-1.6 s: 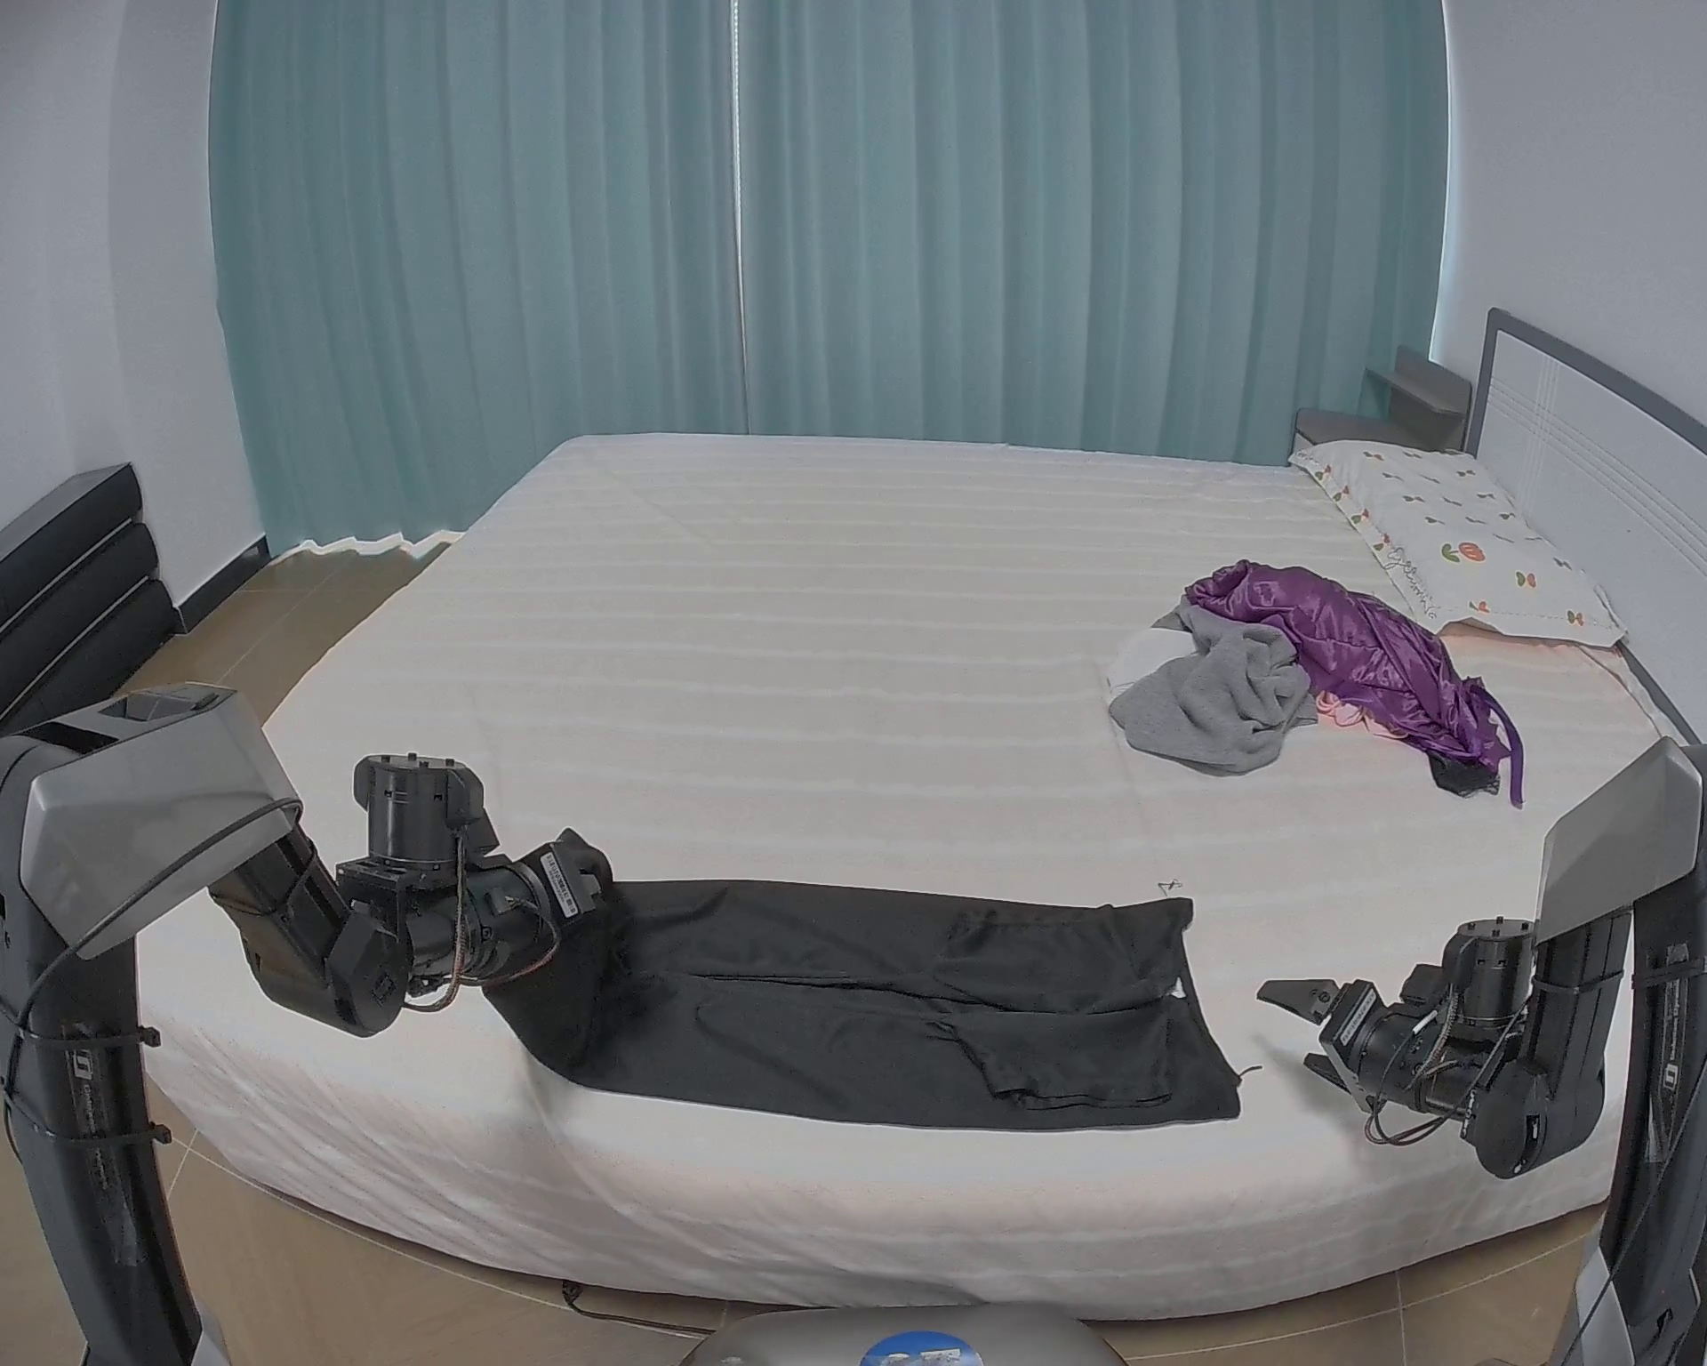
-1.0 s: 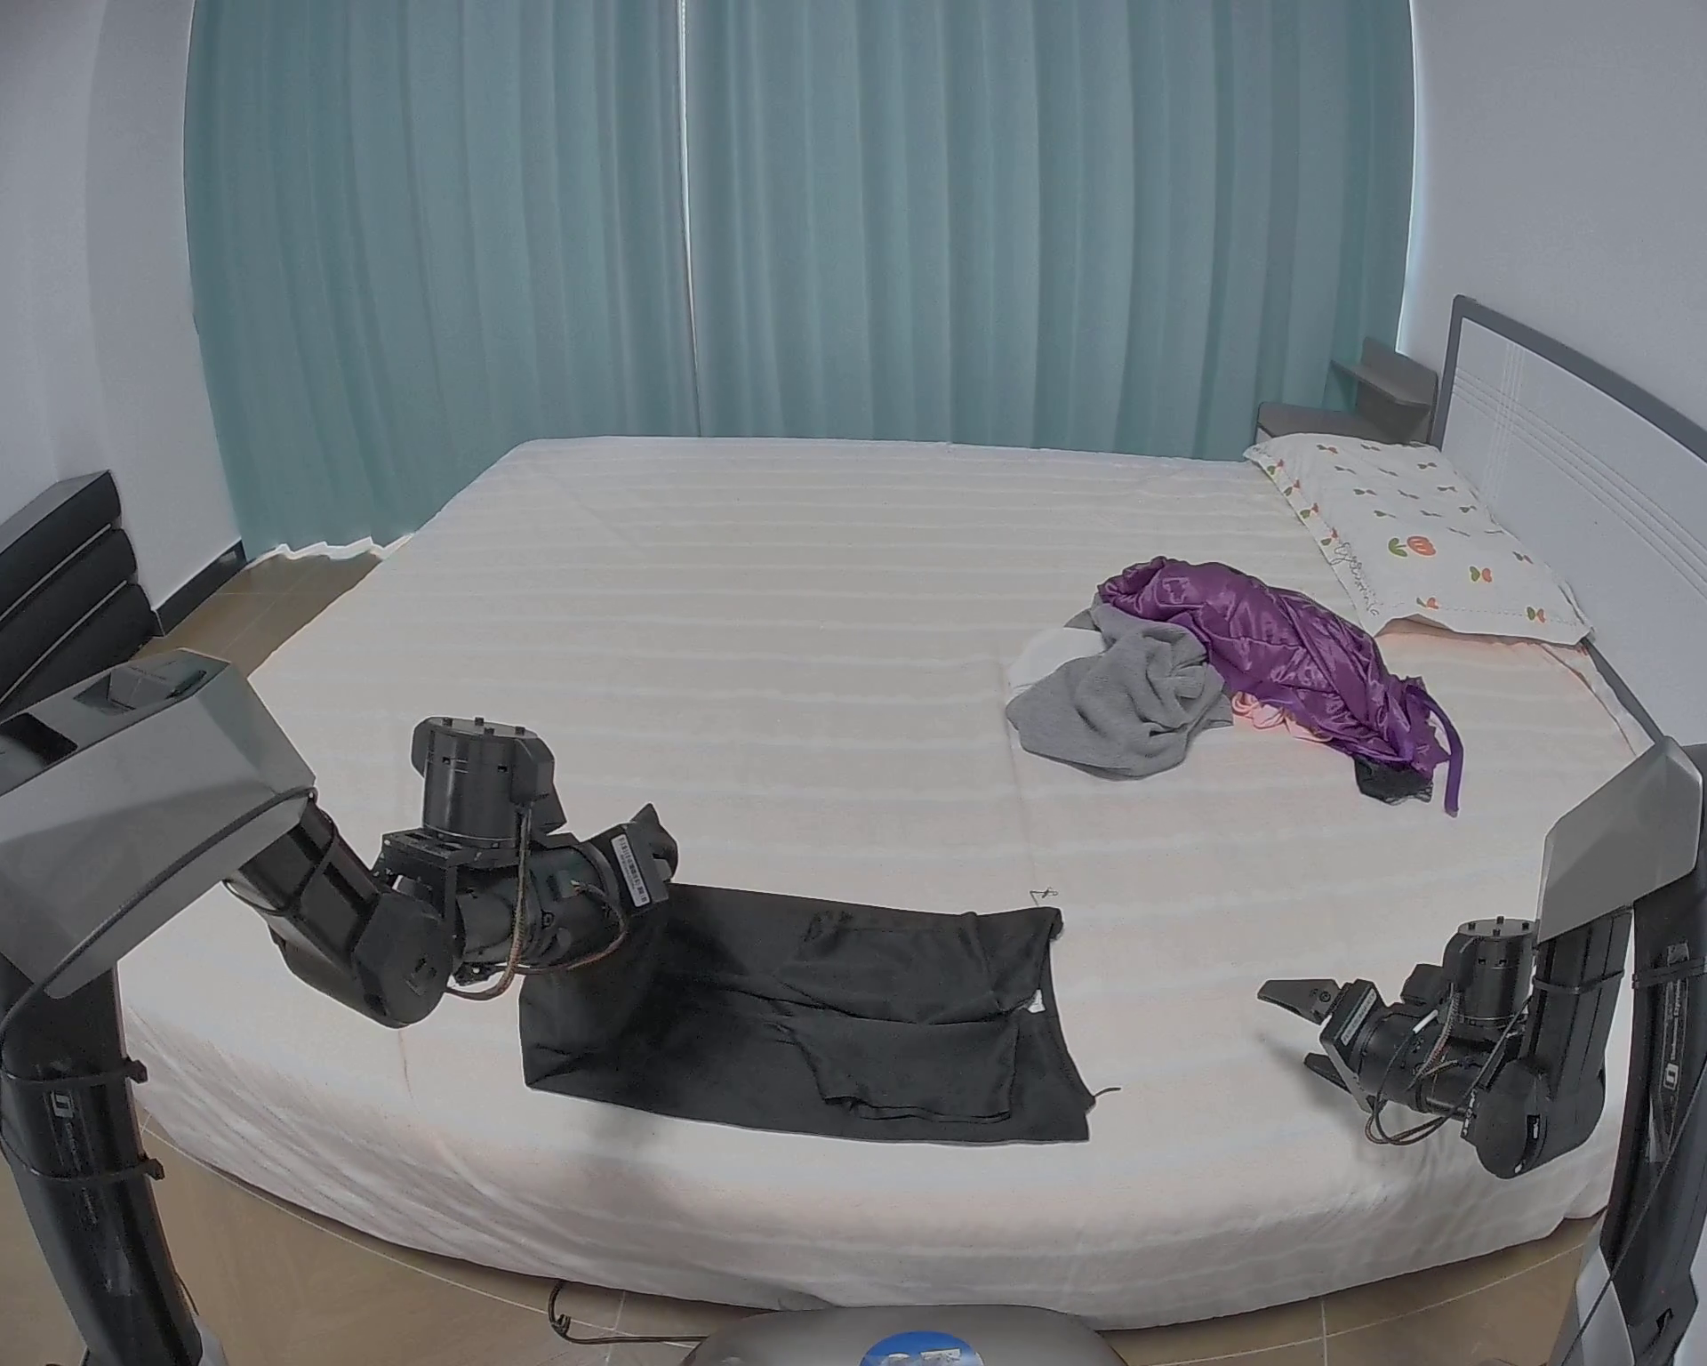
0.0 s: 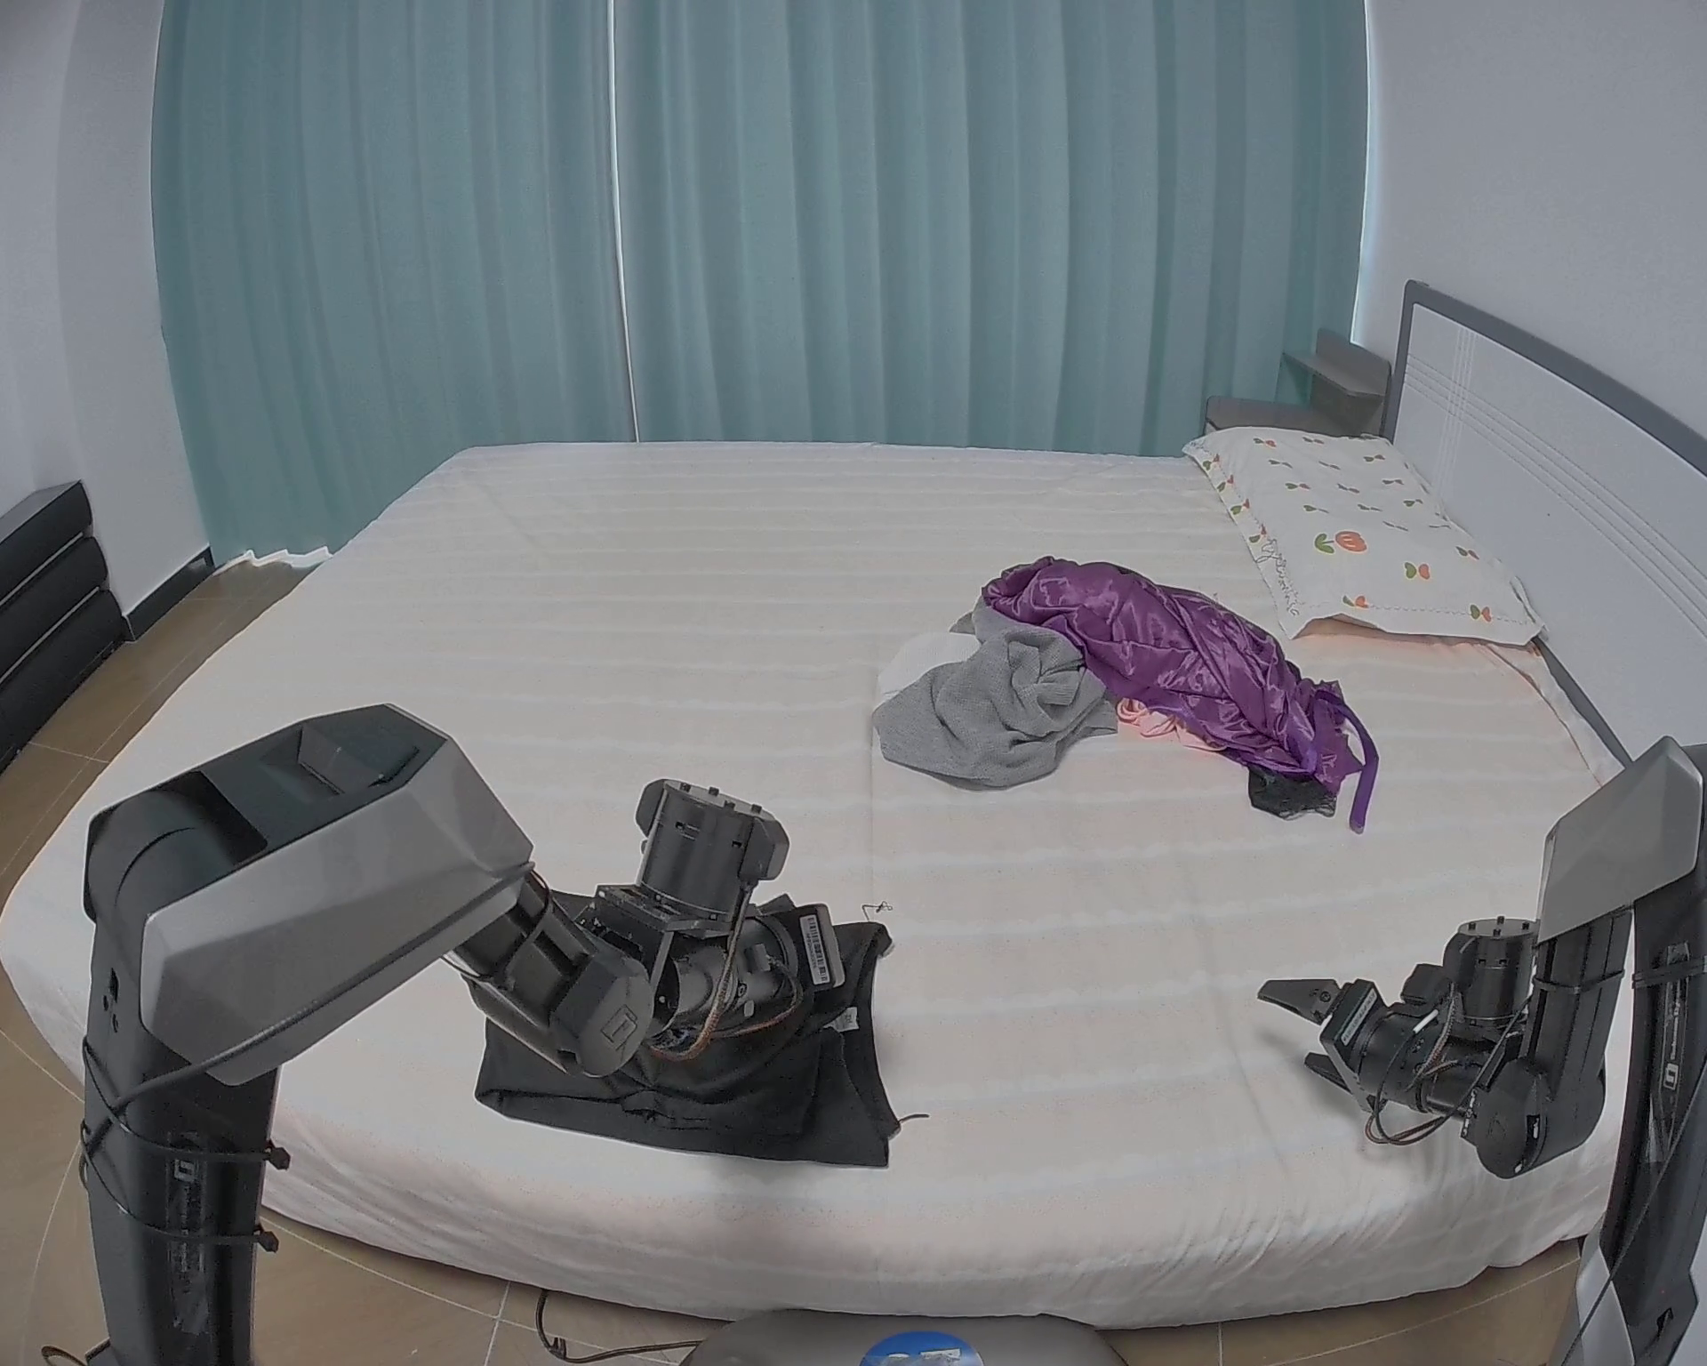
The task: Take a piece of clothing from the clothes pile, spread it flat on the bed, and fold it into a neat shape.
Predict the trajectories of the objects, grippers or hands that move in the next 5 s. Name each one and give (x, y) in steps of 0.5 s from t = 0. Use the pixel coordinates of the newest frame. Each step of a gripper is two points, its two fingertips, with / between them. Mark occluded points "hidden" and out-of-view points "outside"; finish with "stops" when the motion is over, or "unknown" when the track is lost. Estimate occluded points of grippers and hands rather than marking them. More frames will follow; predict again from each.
black trousers: (691, 1033) (710, 1033) (729, 1034) (764, 1036) (864, 1041) (963, 1046) (1003, 1049) stops
robot's left gripper: (785, 947)/(827, 938) (713, 954)/(824, 899) (594, 948)/(666, 855) (548, 1000)/(611, 909) stops
robot's right gripper: (1266, 992)/(1311, 1058) (1266, 992)/(1311, 1059) (1269, 992)/(1313, 1061) (1264, 988)/(1307, 1062) (1208, 985)/(1270, 1049) (1112, 1020)/(1202, 1069) (1021, 973)/(1128, 1021) (1002, 1000)/(1113, 1044) (1021, 1016)/(1129, 1067) (1057, 1028)/(1096, 1047) (1144, 1057)/(1150, 1059)

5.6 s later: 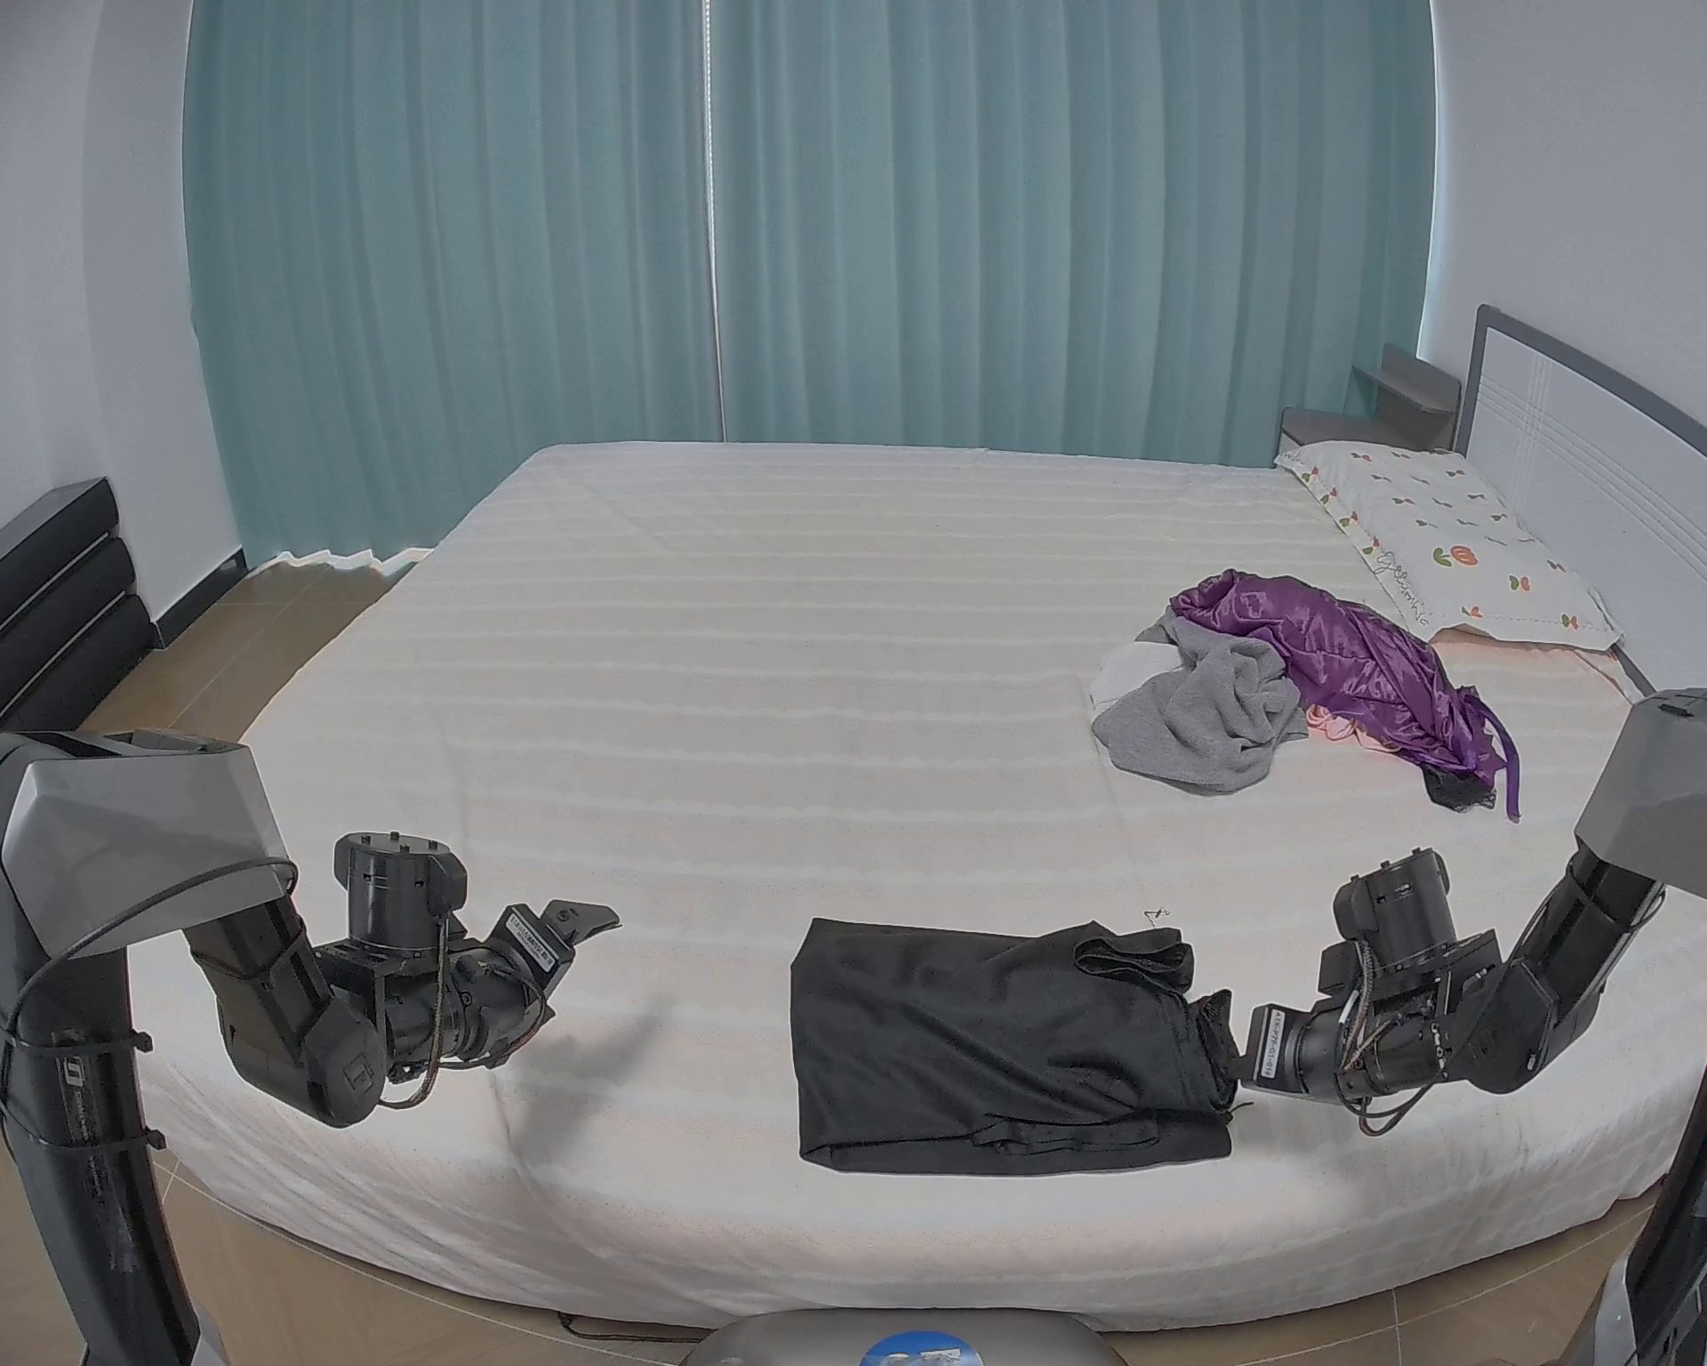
robot's left gripper: (550, 1005)/(612, 916) (550, 1005)/(612, 916) (549, 1005)/(611, 916) (550, 1005)/(612, 916) (550, 1005)/(612, 916) (550, 1006)/(613, 918) (568, 993)/(641, 913) (695, 987)/(786, 921) (723, 1007)/(819, 946) (722, 1025)/(820, 965) (713, 1048)/(811, 984)
robot's right gripper: (1235, 1071)/(1241, 1072) (1207, 1029)/(1302, 1054) (1063, 960)/(1156, 1012) (1023, 927)/(1114, 982) (1154, 855)/(1228, 919) (1121, 866)/(1192, 923) (1152, 902)/(1156, 905) (1191, 887)/(1195, 890) (1170, 876)/(1229, 940) (1159, 940)/(1219, 1003) (1153, 950)/(1215, 1012)

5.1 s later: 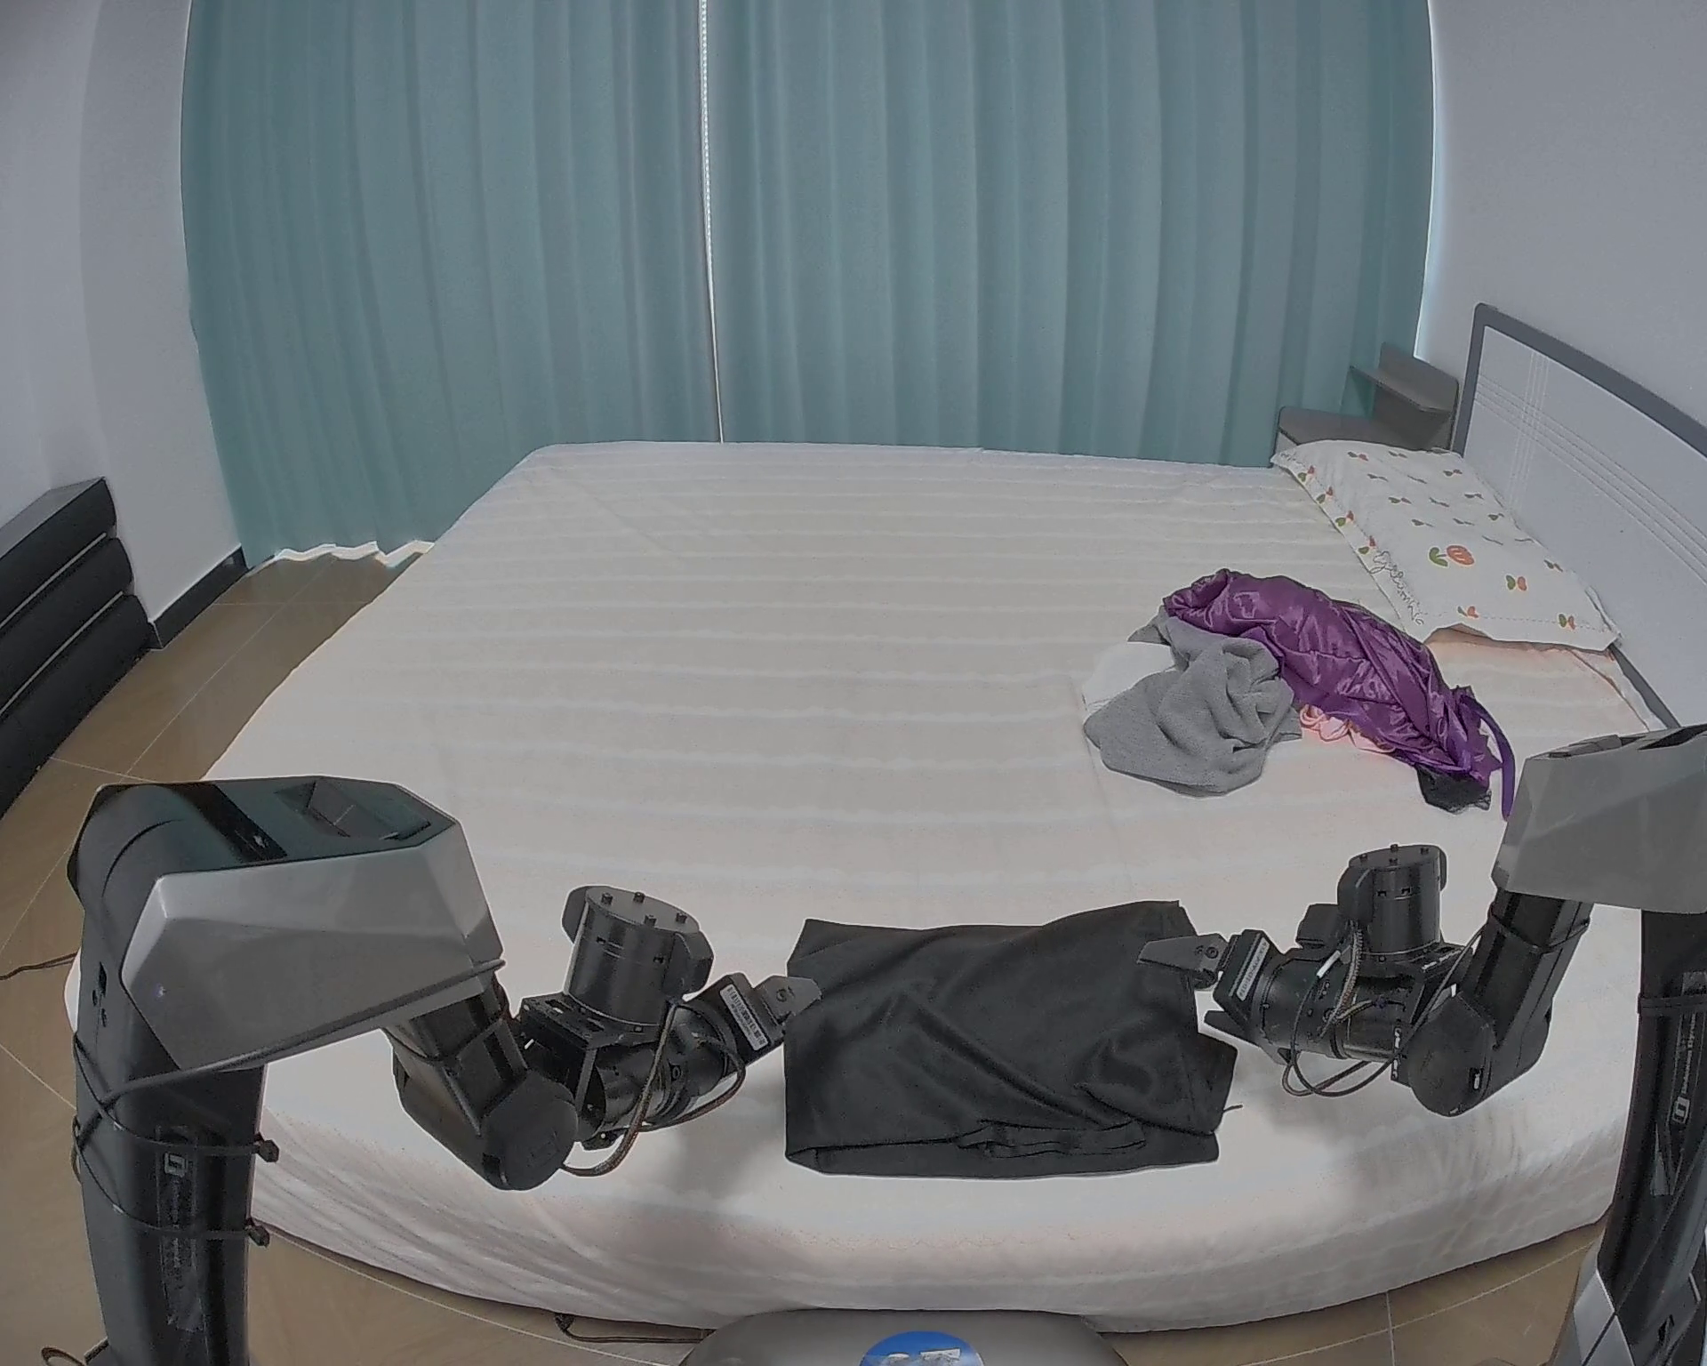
black trousers: (1003, 1043) (968, 1049) stops
robot's left gripper: (713, 1052)/(811, 988) (719, 1066)/(821, 1004) (713, 1076)/(818, 1019) (707, 1070)/(812, 1010) (697, 1068)/(801, 1007) (726, 1088)/(843, 1049) (720, 1117)/(840, 1092) (758, 1115)/(765, 1113) (730, 1120)/(738, 1119) (682, 1115)/(800, 1086) (700, 955)/(805, 902)
robot's right gripper: (1152, 953)/(1215, 1015) (1141, 969)/(1205, 1027) (1105, 1003)/(1176, 1050) (1099, 1037)/(1176, 1071) (1157, 1078)/(1161, 1079) (1182, 1045)/(1186, 1046) (1184, 1041)/(1188, 1043) (1182, 1030)/(1186, 1032) (1187, 1046)/(1191, 1047) (1147, 1054)/(1222, 1076) (1144, 990)/(1210, 1038)

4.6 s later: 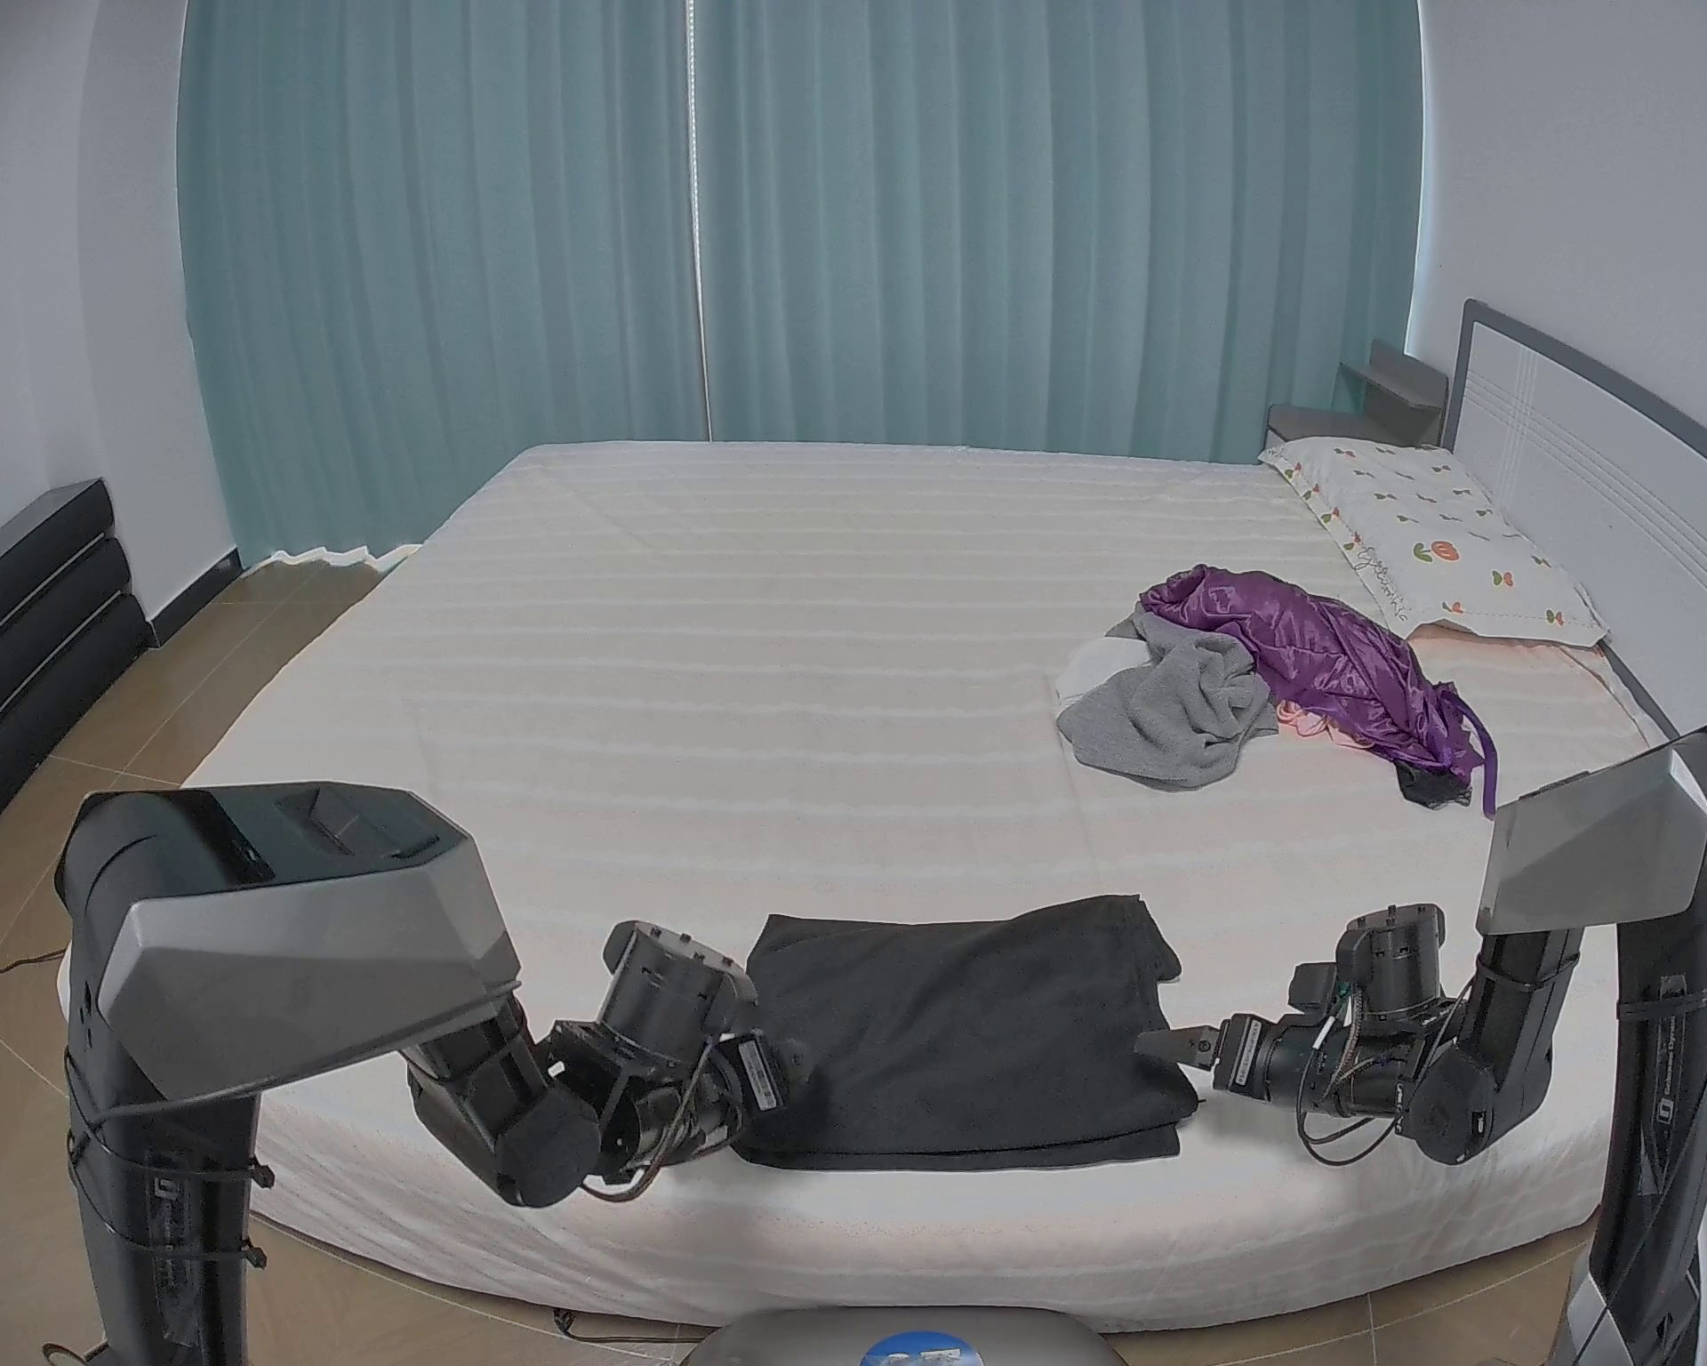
robot's left gripper: (682, 1084)/(802, 1048) (707, 944)/(810, 893) (745, 954)/(779, 939) (747, 926)/(752, 923) (737, 924)/(742, 920) (728, 925)/(734, 922) (686, 953)/(777, 893) (661, 951)/(746, 881) stops
robot's right gripper: (1145, 1040)/(1222, 1067) (1144, 982)/(1209, 1034) (1140, 962)/(1203, 1016) (1123, 893)/(1188, 948) (1138, 913)/(1142, 916) (1148, 907)/(1152, 910) (1124, 888)/(1188, 945) (1115, 1044)/(1187, 1075) (1169, 1094)/(1173, 1095) (1174, 1086)/(1197, 1089) (1169, 1003)/(1243, 1043)

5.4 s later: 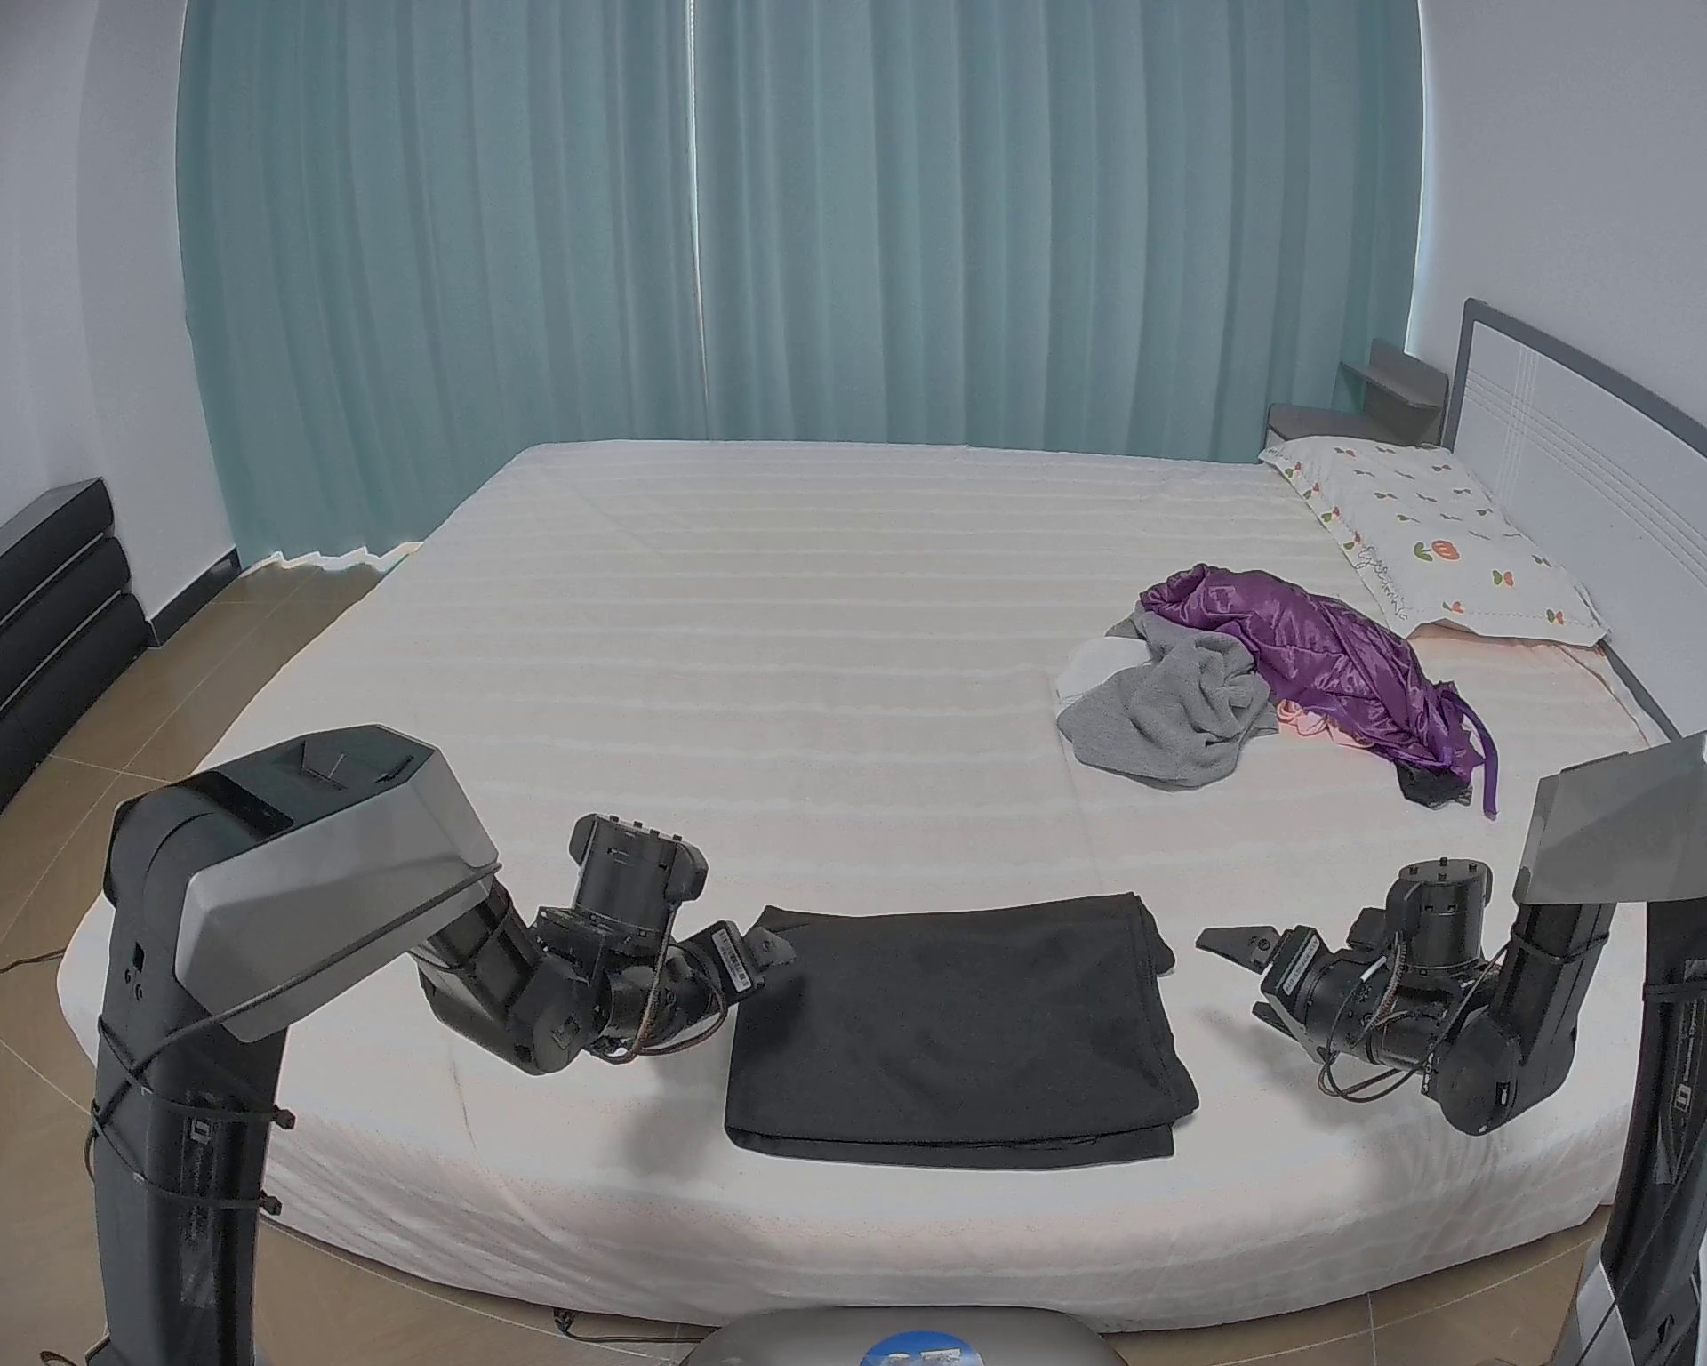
black trousers: (957, 1035) (957, 1035) (957, 1035) (957, 1035) (955, 1035) (953, 1033) (946, 1033) (927, 1030) (905, 1027) (886, 1027) (878, 1038)
robot's left gripper: (682, 1003)/(782, 951) (715, 1025)/(824, 990) (719, 1018)/(828, 982) (762, 1005)/(786, 997) (762, 1000)/(769, 997) (759, 989)/(766, 986) (738, 990)/(746, 988) (711, 982)/(718, 979) (683, 983)/(690, 979) (669, 989)/(676, 985) (667, 994)/(680, 986)

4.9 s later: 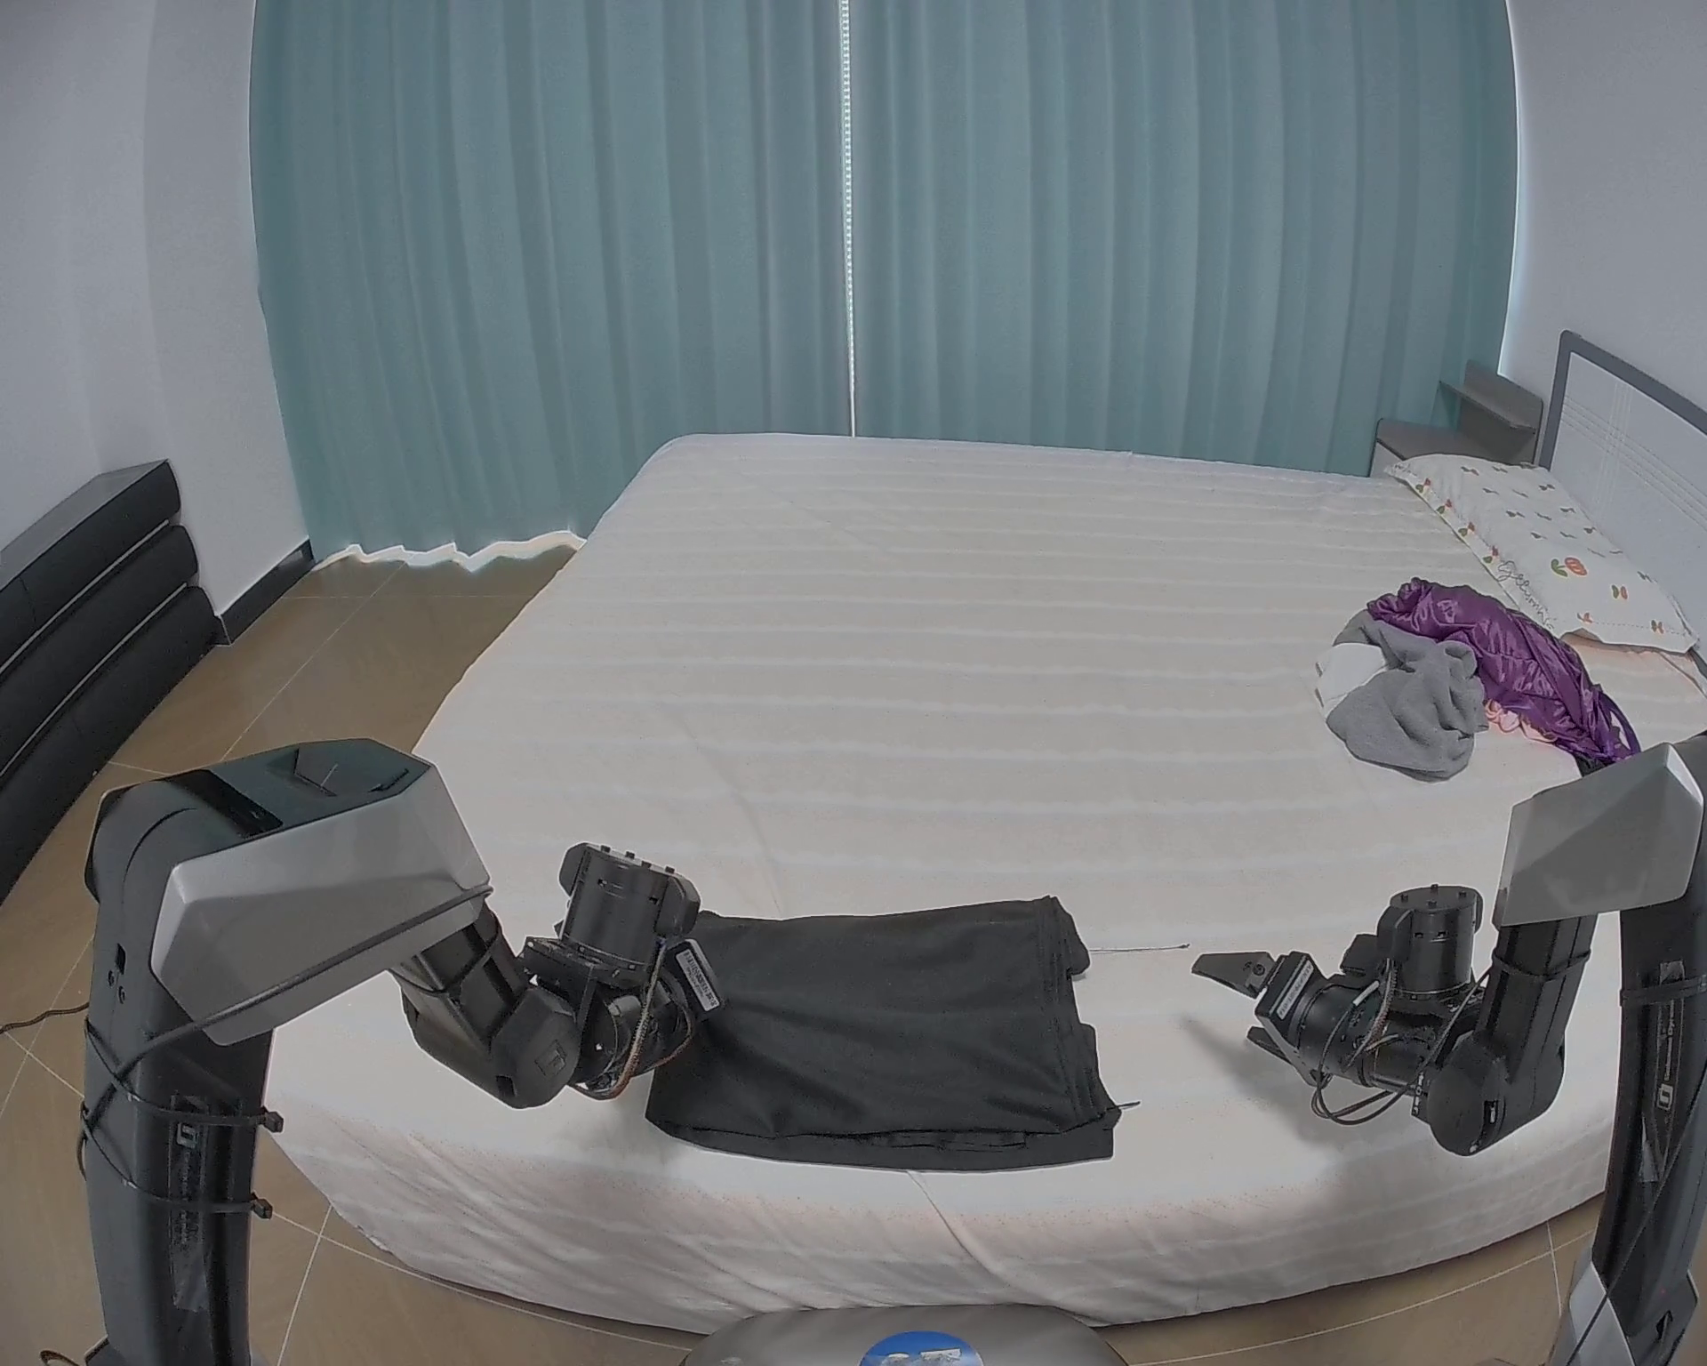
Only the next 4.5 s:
robot's left gripper: (670, 992)/(676, 988) (617, 1018)/(717, 959) (580, 963)/(664, 883) (455, 797)/(537, 689) (204, 725)/(284, 605) outside/(17, 735) outside outside/(14, 1051) (63, 1115)/(182, 1185) (66, 1117)/(187, 1190)
robot's right gripper: (1199, 966)/(1253, 1032) (1198, 967)/(1252, 1033) (1240, 923)/(1288, 993) (1392, 782)/(1437, 850) (1545, 871)/(1598, 883) (1609, 1090)/(1677, 1018) outside (1605, 1149)/(1705, 1061) (1594, 1158)/(1687, 1095) (1596, 1156)/(1688, 1092)

